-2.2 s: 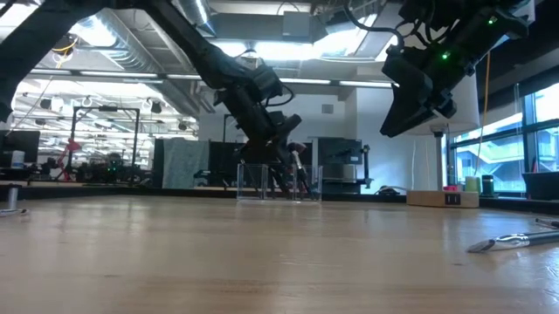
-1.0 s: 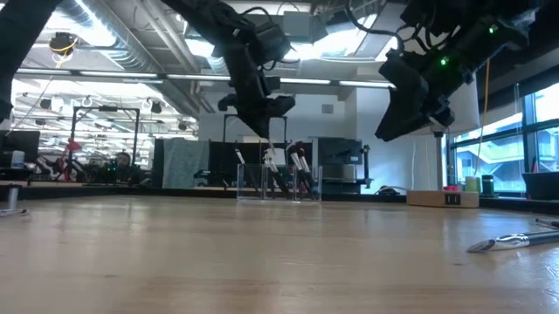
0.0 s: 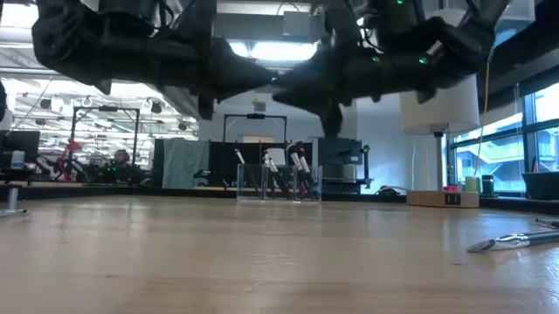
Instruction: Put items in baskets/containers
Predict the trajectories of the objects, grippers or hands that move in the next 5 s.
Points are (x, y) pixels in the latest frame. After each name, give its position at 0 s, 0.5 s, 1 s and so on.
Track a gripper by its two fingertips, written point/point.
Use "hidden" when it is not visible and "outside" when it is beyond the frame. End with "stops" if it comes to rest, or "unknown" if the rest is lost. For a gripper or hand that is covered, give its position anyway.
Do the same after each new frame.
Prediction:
slim black makeup brush: (266, 77) (266, 35) (266, 20) (266, 16) (268, 16) (270, 18) (269, 42) (263, 75) (276, 86) (274, 132) (273, 162)
robot's left gripper: (271, 79)/(271, 77) (270, 35)/(270, 32) (268, 29)/(268, 27) (266, 24)/(266, 22) (267, 15)/(267, 12) (271, 10)/(272, 8) (272, 55)/(274, 49) (248, 144)/(257, 138) (242, 154)/(251, 148) (238, 159)/(248, 154) (238, 160)/(246, 157)
robot's right gripper: (272, 85)/(273, 97) (270, 30)/(270, 44) outside/(274, 14) (274, 3)/(274, 18) outside/(272, 8) outside/(272, 2) (270, 34)/(271, 37) (263, 69)/(264, 70) (271, 99)/(273, 99) (267, 135)/(268, 135) (275, 146)/(282, 145)

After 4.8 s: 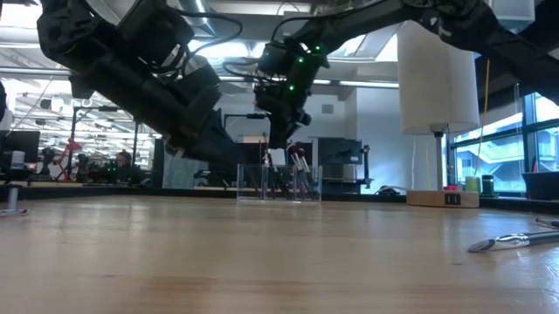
flat brush with wide silver ferrule: (529, 240) (529, 240) (529, 240) (529, 240) (529, 240) (529, 240) (529, 240) (529, 241) (467, 219) (334, 170) (294, 159)
robot's left gripper: (236, 165)/(244, 162) (205, 151)/(211, 149) (106, 172)/(111, 169) (66, 181)/(70, 177) (180, 117)/(182, 112) (184, 153)/(185, 153) (191, 166)/(193, 167) (190, 167)/(192, 168) (190, 168)/(191, 169) (183, 173)/(185, 174) (158, 192)/(160, 194)
robot's right gripper: (272, 149)/(275, 149) (288, 126)/(294, 124) (249, 103)/(255, 107) (334, 129)/(338, 134) (480, 160)/(482, 166) (518, 64)/(487, 89) (554, 172)/(508, 175) outside/(512, 252) (487, 243)/(479, 241) (283, 149)/(284, 148) (256, 123)/(258, 124)

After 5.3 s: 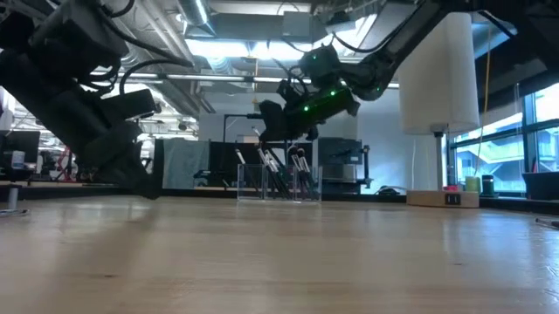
flat brush with wide silver ferrule: (271, 152) (266, 136) (277, 155) (276, 170) (276, 175) stops
thin black small-tipped brush: (549, 223) (549, 223) (549, 223) (549, 223) (549, 223) (549, 223) (549, 223) (549, 223) (549, 223) (541, 224) (533, 228)
robot's left gripper: (153, 196)/(157, 197) (154, 195)/(158, 196) (155, 195)/(159, 196) (156, 194)/(159, 195) (158, 191)/(163, 191) (164, 186)/(167, 188) (141, 207)/(143, 208) (135, 203)/(134, 205) (114, 181)/(113, 181) (123, 165)/(123, 164) (119, 165)/(119, 164)
robot's right gripper: (257, 137)/(259, 137) (257, 127)/(259, 128) (263, 140)/(264, 140) (268, 151)/(274, 150) (263, 155)/(264, 155) (262, 145)/(262, 145) (280, 122)/(281, 122) (408, 118)/(412, 117) (515, 171)/(528, 167) outside (552, 206)/outside

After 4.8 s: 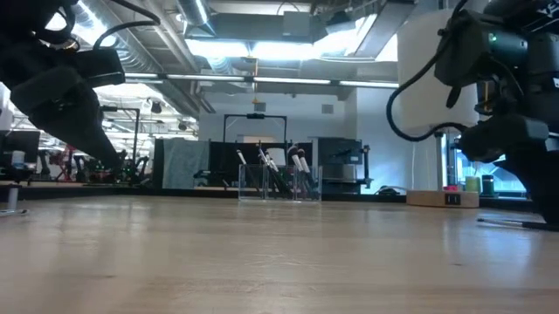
thin black small-tipped brush: (529, 225) (539, 232) hidden hidden (500, 235) (273, 224) (126, 218) (98, 219) (70, 220) (51, 220) (53, 221)
robot's left gripper: (120, 165)/(120, 165) (121, 163)/(121, 163) (118, 163)/(117, 163) (119, 162)/(119, 162) (121, 161)/(120, 161) (125, 162)/(125, 163) (123, 166)/(125, 167) (147, 117)/(140, 113) (132, 155)/(117, 151) (150, 136)/(130, 129) (91, 193)/(59, 187)
robot's right gripper: outside (481, 154)/(482, 160) outside outside (469, 241)/(468, 241) (247, 118)/(247, 118) (196, 144)/(196, 145) (220, 96)/(222, 94) (222, 89)/(225, 91) (261, 70)/(264, 75) (284, 76)/(286, 81)

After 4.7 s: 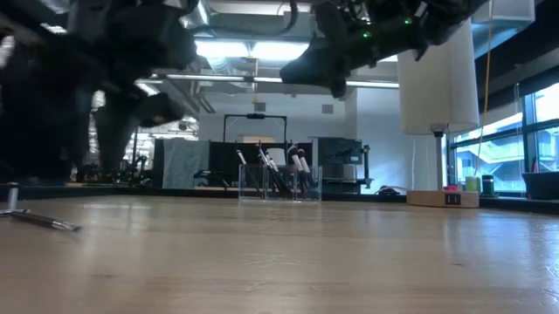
thin black small-tipped brush: (45, 221) (59, 221) (72, 220) (175, 164) (222, 146) (233, 153) (244, 160) (249, 170) stops
robot's left gripper: (108, 169)/(81, 161) (88, 214)/(56, 214) (92, 231)/(87, 232) (186, 181)/(184, 182) (263, 80)/(265, 80) (262, 119)/(264, 118) (260, 138)/(262, 138) (243, 145)/(250, 145) (218, 131)/(225, 129) (84, 136)/(91, 132) (13, 173)/(31, 175)
robot's right gripper: (279, 74)/(281, 78) (284, 76)/(286, 80) (283, 74)/(286, 80) (297, 59)/(300, 64) (319, 58)/(322, 62) (325, 71)/(326, 72) stops

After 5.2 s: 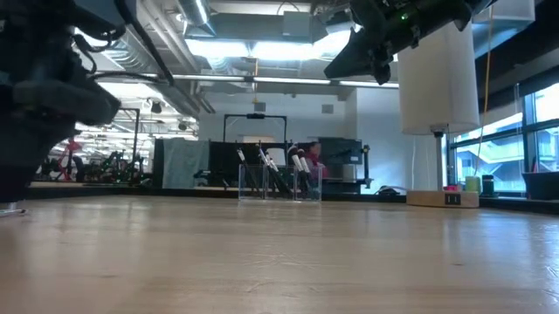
small brush with silver ferrule: (10, 213) (10, 213) (41, 203) (148, 154) (254, 110) (247, 139) (250, 169) (252, 175) stops
robot's left gripper: outside/(7, 199) outside outside (204, 138)/(206, 138) (251, 97)/(253, 96) (253, 134)/(255, 134) (245, 143)/(253, 140) (233, 112)/(243, 109) outside (142, 13)/(141, 9) (132, 29)/(130, 26)
robot's right gripper: (324, 73)/(325, 75) (324, 73)/(326, 75) (326, 76)/(327, 78) (325, 75)/(326, 77) (330, 83)/(332, 85) (332, 85)/(334, 86) (332, 85)/(334, 86) (315, 69)/(316, 71) outside outside outside

